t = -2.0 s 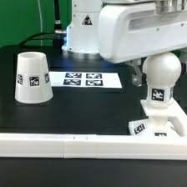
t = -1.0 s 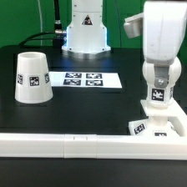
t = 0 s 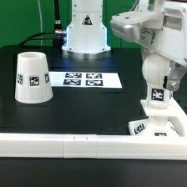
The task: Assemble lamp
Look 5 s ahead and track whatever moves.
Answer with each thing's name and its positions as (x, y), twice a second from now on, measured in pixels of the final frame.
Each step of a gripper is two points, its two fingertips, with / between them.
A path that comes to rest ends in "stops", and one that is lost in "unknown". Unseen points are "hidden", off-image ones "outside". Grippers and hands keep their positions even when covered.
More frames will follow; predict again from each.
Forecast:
gripper: (169, 87)/(149, 74) (167, 85)/(151, 75) (156, 85)/(159, 75) (148, 83)/(169, 76) (146, 81)/(175, 78) (143, 79)/(179, 80) (147, 76)/(181, 82) (153, 75)/(179, 85) (151, 74)/(185, 84) (146, 75)/outside (146, 78)/outside

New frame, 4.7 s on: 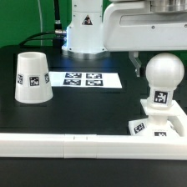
gripper: (146, 76)/outside (146, 79)/outside (150, 83)/(177, 73) (159, 85)/(168, 73) (170, 85)/(165, 72) (177, 86)/(160, 72) (176, 85)/(157, 73) (173, 85)/(159, 74) (160, 84)/(166, 74) (154, 83)/(172, 75) (148, 80)/(178, 76)

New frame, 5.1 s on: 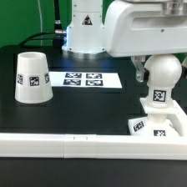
gripper: (147, 80)/(178, 77) (145, 78)/(181, 79) (144, 76)/(180, 81) (148, 74)/(176, 82) (151, 73)/(176, 83) (148, 72)/outside (145, 75)/outside (146, 79)/(185, 72) (148, 81)/(180, 72) (158, 84)/(174, 72) (170, 86)/(164, 73)

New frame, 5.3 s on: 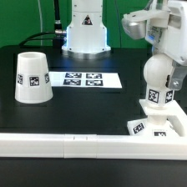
white lamp bulb: (162, 81) (162, 81) (162, 81) (162, 82) (163, 82) (163, 82) (160, 79) (152, 77) (147, 75) (145, 75) (144, 74)
white lamp base: (156, 123) (156, 123) (155, 123) (155, 123) (155, 123) (155, 123) (150, 121) (144, 119) (141, 119) (140, 118) (138, 117)
gripper: (173, 86)/(158, 73) (173, 87)/(151, 74) (169, 87)/(152, 76) (161, 87)/(155, 76) (152, 85)/(164, 76) (149, 84)/(170, 77) (142, 80)/(173, 77) (137, 77)/(173, 78) (127, 63)/(169, 62) (91, 47)/(132, 46) (93, 48)/(134, 46)

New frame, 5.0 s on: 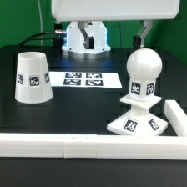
white lamp shade: (34, 78) (34, 78) (34, 78) (34, 78) (34, 78) (34, 78) (35, 77) (35, 76) (49, 76) (80, 58) (97, 48)
gripper: (93, 48)/(134, 46) (48, 44)/(84, 41) (37, 44)/(72, 41) (37, 44)/(69, 41) (35, 53)/(66, 51) (34, 62)/(64, 60) (43, 63)/(56, 62) (49, 63)/(50, 63) (57, 63)/(59, 63) (96, 44)/(98, 44) (117, 31)/(119, 30)

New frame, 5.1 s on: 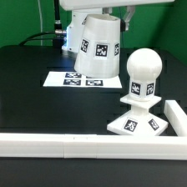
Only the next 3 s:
white lamp bulb: (144, 74) (145, 74) (146, 75) (146, 75) (149, 76) hidden (142, 76)
white lamp base: (138, 117) (139, 117) (141, 118) (141, 118) (143, 120) (143, 120) (136, 120)
white lamp shade: (99, 47) (113, 30) (125, 16) (147, 16) (157, 48) (149, 75) (141, 81)
gripper: (117, 31)/(119, 30) (132, 13)/(134, 12) outside outside (178, 28)/(181, 28) (172, 40)/(175, 39) (157, 40)/outside

